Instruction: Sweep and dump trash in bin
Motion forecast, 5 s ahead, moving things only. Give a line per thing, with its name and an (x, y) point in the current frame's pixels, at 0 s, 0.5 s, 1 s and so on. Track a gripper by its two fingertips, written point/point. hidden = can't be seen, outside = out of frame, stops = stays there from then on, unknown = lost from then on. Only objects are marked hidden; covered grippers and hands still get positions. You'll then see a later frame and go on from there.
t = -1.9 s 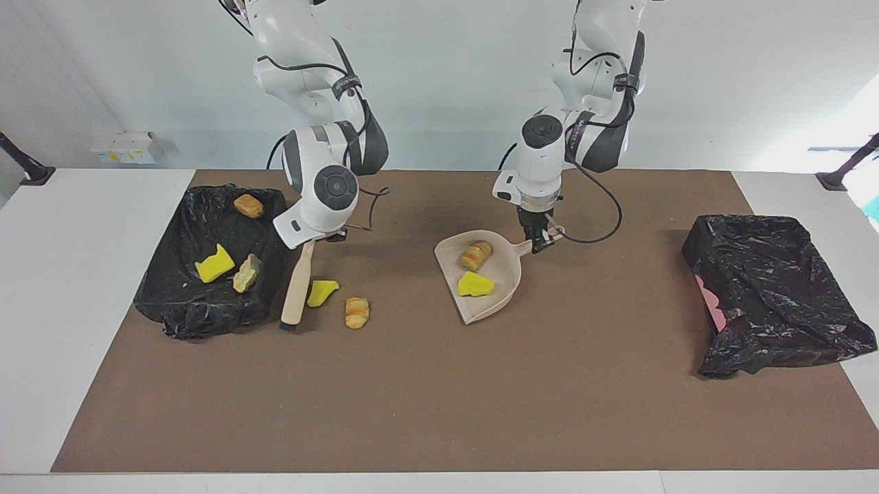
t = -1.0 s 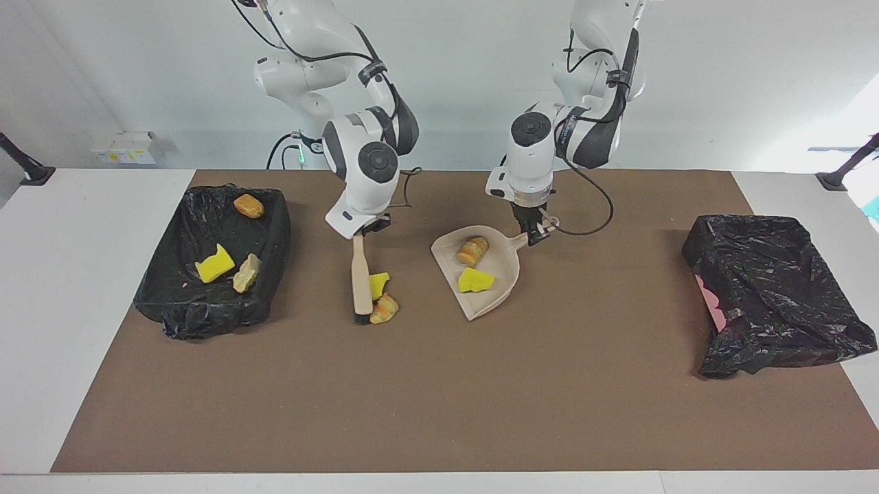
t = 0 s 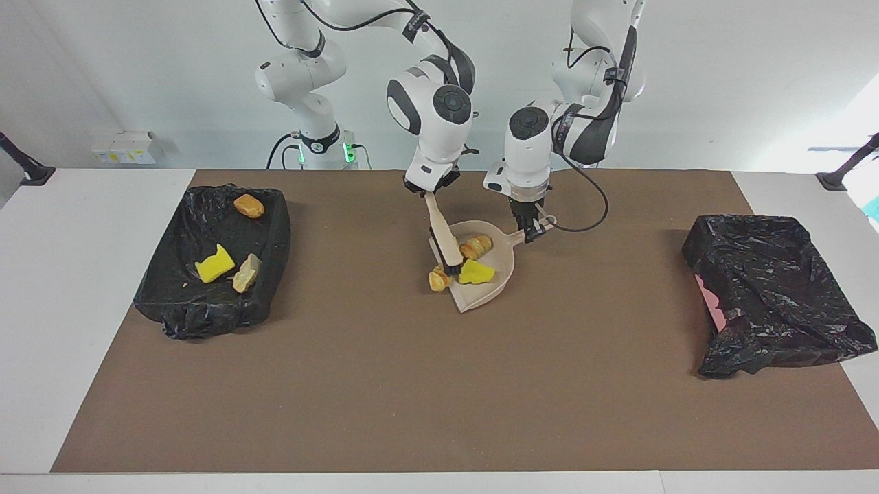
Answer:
wooden hand brush: (442, 231) (407, 264) (424, 265) (445, 257) (458, 238) (451, 218) (455, 196) (460, 187) stops
beige dustpan: (477, 263) (477, 263) (477, 263) (477, 264) (488, 268) (517, 275) (560, 272) (618, 260) (683, 245) (751, 238) (812, 248)
yellow and green sponge piece: (449, 252) (449, 252) (449, 252) (457, 245) (474, 237) (498, 243) (542, 237) (598, 223) (660, 211) (725, 205) (783, 217)
golden bread piece: (439, 279) (425, 284) (441, 274) (460, 262) (481, 259) (504, 268) (547, 264) (603, 251) (666, 238) (733, 231) (795, 244)
yellow sponge piece: (475, 272) (475, 272) (475, 272) (482, 271) (500, 274) (527, 282) (573, 281) (632, 271) (698, 259) (766, 249) (834, 258)
brown pastry piece: (475, 247) (475, 247) (475, 247) (481, 244) (496, 244) (522, 250) (567, 245) (625, 233) (689, 220) (755, 211) (817, 220)
robot's left gripper: (523, 233)/(528, 242) (522, 234)/(528, 242) (522, 233)/(528, 242) (522, 233)/(528, 242) (533, 239)/(539, 247) (564, 248)/(570, 257) (617, 243)/(624, 253) (673, 234)/(682, 246) (741, 221)/(751, 232) (813, 208)/(824, 219) outside
robot's right gripper: (422, 195)/(432, 193) (386, 225)/(396, 223) (388, 240)/(398, 237) (433, 212)/(442, 210) (437, 203)/(447, 200) (435, 179)/(445, 178) (441, 160)/(451, 160) (458, 157)/(467, 157) (455, 158)/(464, 158) (452, 159)/(466, 159) (454, 163)/(476, 162)

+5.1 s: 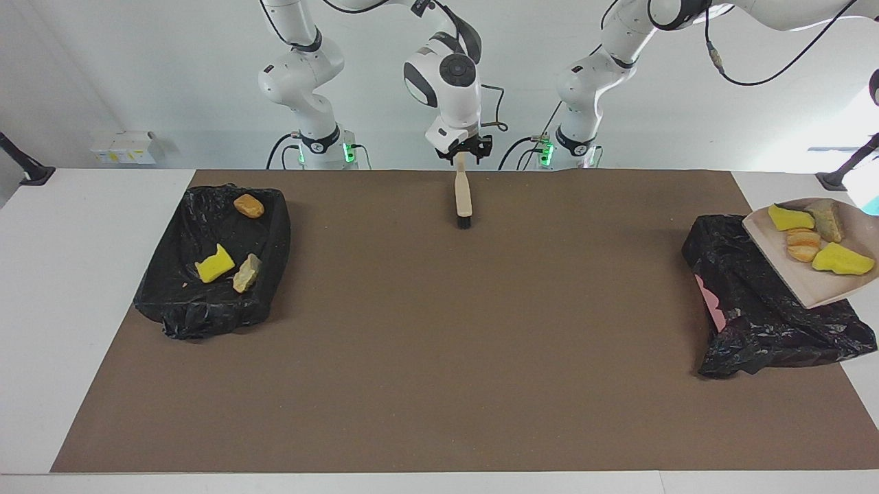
beige dustpan: (820, 250) (824, 265) (835, 258) (830, 234) (779, 236) (713, 254) (653, 270) (585, 276) (519, 291) (475, 303) (474, 302)
yellow and green sponge piece: (790, 218) (775, 239) (736, 257) (728, 257) (728, 257) hidden (728, 257) stops
golden bread piece: (802, 246) (795, 263) (771, 280) stops
yellow sponge piece: (842, 259) (830, 278) (801, 295) stops
brown pastry piece: (824, 221) (816, 236) (766, 252) (750, 247) hidden (750, 247) stops
robot's left gripper: outside outside outside outside (818, 168)/(835, 174) (726, 190)/(742, 192) (643, 209)/(658, 210) (567, 218)/(581, 218) (502, 239)/(514, 239) (459, 256)/(477, 255) (488, 266)/(525, 261)
robot's right gripper: (453, 163)/(476, 162) (384, 158)/(424, 157) (305, 166)/(351, 166) (275, 174)/(323, 179) (237, 163)/(284, 171) (232, 154)/(280, 160) stops

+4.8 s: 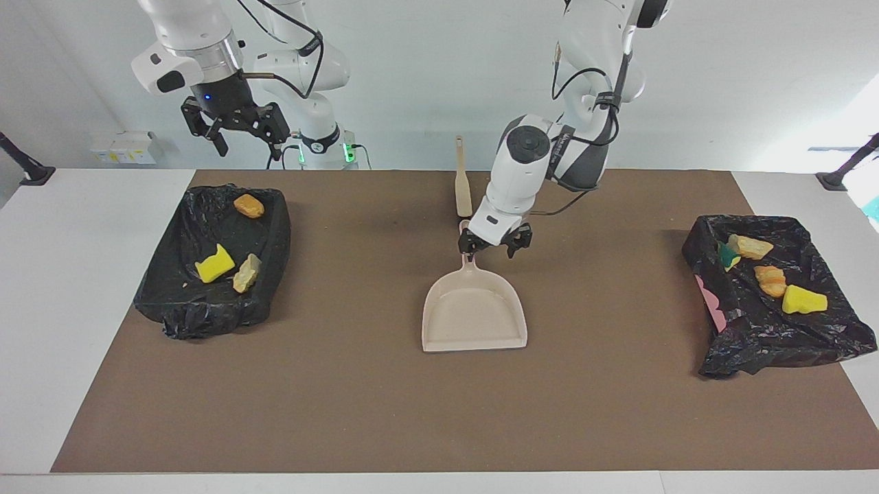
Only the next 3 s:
robot's left gripper: (471, 260)/(507, 256) (547, 275)/(586, 270) (633, 251)/(675, 250) (661, 236)/(706, 237) (666, 208)/(713, 210) (665, 196)/(713, 199) (673, 179)/(722, 181)

